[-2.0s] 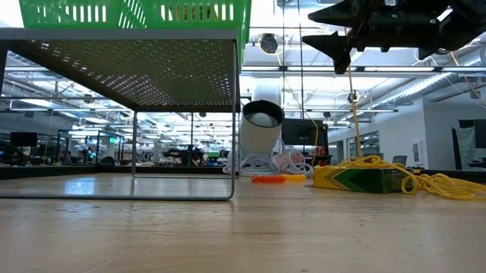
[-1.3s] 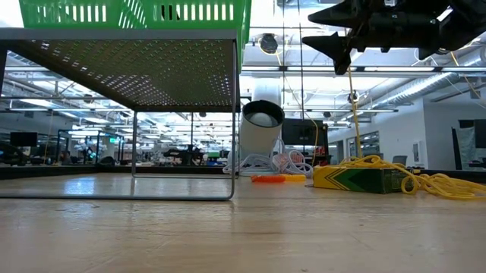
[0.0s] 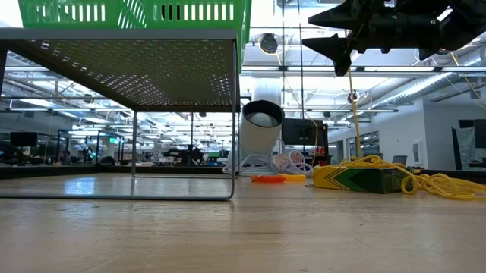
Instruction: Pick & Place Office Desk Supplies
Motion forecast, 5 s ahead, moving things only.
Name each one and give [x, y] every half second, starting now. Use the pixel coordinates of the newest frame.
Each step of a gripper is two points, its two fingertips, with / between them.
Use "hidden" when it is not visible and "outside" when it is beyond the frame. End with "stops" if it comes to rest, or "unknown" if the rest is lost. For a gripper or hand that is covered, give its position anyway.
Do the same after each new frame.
yellow and green crayon box: [363, 180] [363, 180] [363, 180] [363, 180] [363, 180] [363, 180] [363, 180] [363, 180] [358, 179] [353, 178] [352, 178]
yellow cord: [419, 178] [419, 178] [419, 178] [419, 178] [419, 178] [419, 178] [419, 178] [419, 178] [403, 174] [385, 169] [384, 169]
robot's left gripper: [190, 38]/[190, 38] [191, 39]/[191, 39] [194, 20]/[195, 20] outside outside outside outside outside outside outside outside
robot's right gripper: [310, 19]/[305, 38] [310, 21]/[305, 40] [310, 21]/[305, 40] [323, 26]/[314, 47] outside outside outside outside [430, 131]/[428, 145] [395, 42]/[379, 69] [408, 89]/[383, 94]

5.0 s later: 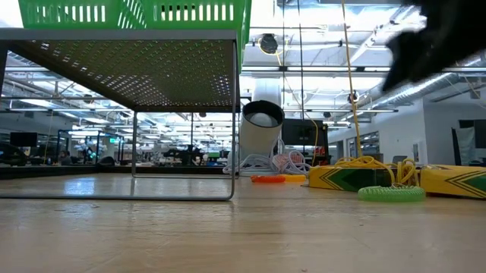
yellow and green crayon box: [461, 181] [461, 181] [461, 181] [464, 184] [467, 185] [461, 184] [420, 152] [362, 106] [333, 79] [336, 75] [384, 77]
robot's left gripper: [202, 1]/outside [205, 0]/outside [204, 2]/outside [204, 2]/outside [204, 2]/outside [204, 2]/outside outside outside outside outside outside
robot's right gripper: [413, 101]/[387, 104] [424, 135]/[401, 138] [430, 146]/[410, 154] [437, 171]/[415, 177] [450, 175]/[432, 179] [440, 175]/[439, 175] [395, 119]/[395, 119] [353, 73]/[353, 73] [338, 53]/[338, 53] [333, 40]/[333, 40] [373, 65]/[373, 65]

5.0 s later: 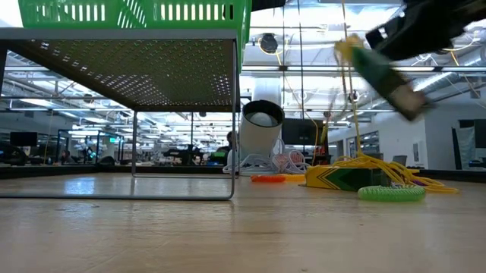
yellow and green crayon box: [384, 77] [450, 65] hidden hidden [448, 91] [317, 50] [298, 52] [288, 45] [286, 45] [277, 32] [245, 10]
yellow cord: [390, 171] [389, 170] [404, 172] [404, 177] stops
robot's left gripper: outside outside outside outside outside outside [285, 4]/outside [281, 13]/outside [287, 9]/[291, 3] outside outside
robot's right gripper: [373, 65]/[373, 65] [449, 69]/[449, 69] outside outside [408, 86]/[408, 86] [334, 29]/[334, 29] [316, 33]/[316, 33] [307, 24]/[307, 24] [307, 24]/[307, 24] [309, 17]/[309, 16] outside

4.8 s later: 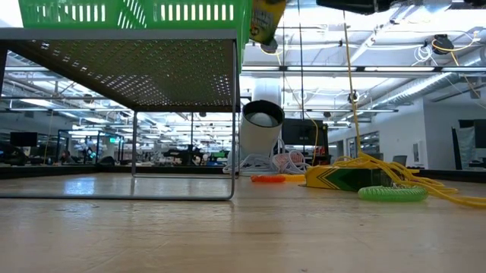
yellow and green crayon box: [263, 12] [218, 7] [199, 10] [194, 11] [194, 11] [194, 11] [194, 11] [191, 8] [187, 5] hidden hidden
robot's left gripper: outside outside outside outside outside outside outside outside outside [187, 11]/[187, 11] outside
robot's right gripper: outside/[322, 0] outside/[331, 1] stops

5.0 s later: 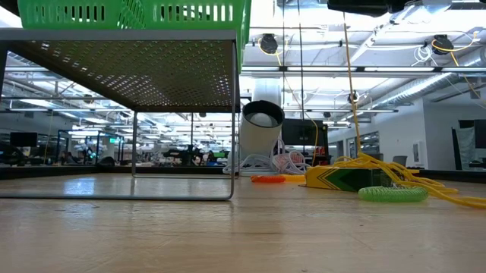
robot's left gripper: outside outside [186, 16]/[186, 16] [189, 28]/[188, 28] [187, 36]/[185, 32] [187, 10]/[186, 5] [179, 49]/[181, 47] [180, 38]/[182, 36] [187, 15]/[187, 11] [197, 29]/[198, 25] [203, 48]/[204, 44]
robot's right gripper: [333, 1]/[331, 4] [332, 1]/[331, 5] [332, 0]/[331, 4] [332, 0]/[331, 4] [332, 1]/[331, 5] [333, 2]/[331, 6] [333, 5]/[332, 9] [328, 13]/[328, 17] [339, 58]/[337, 61] [346, 142]/[344, 145] [343, 150]/[345, 155]

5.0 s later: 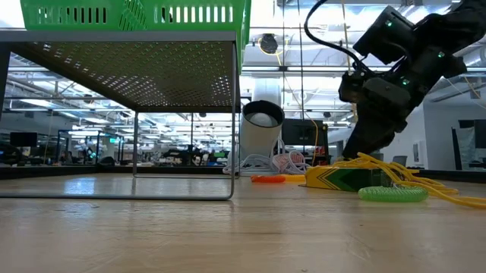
thin white cable: hidden hidden [339, 152] [343, 125] [349, 80] [346, 44] [329, 21] [319, 9] [325, 10] [334, 6] [331, 11]
robot's left gripper: [203, 48]/[204, 44] [205, 43]/[206, 39] [205, 42]/[206, 38] [205, 41]/[206, 37] [208, 26]/[209, 21] [209, 14]/[210, 8] outside outside outside outside outside
robot's right gripper: [343, 150]/[345, 155] [344, 154]/[345, 156] [340, 150]/[340, 150] [323, 81]/[323, 82] [337, 15]/[337, 15] outside outside outside outside stops

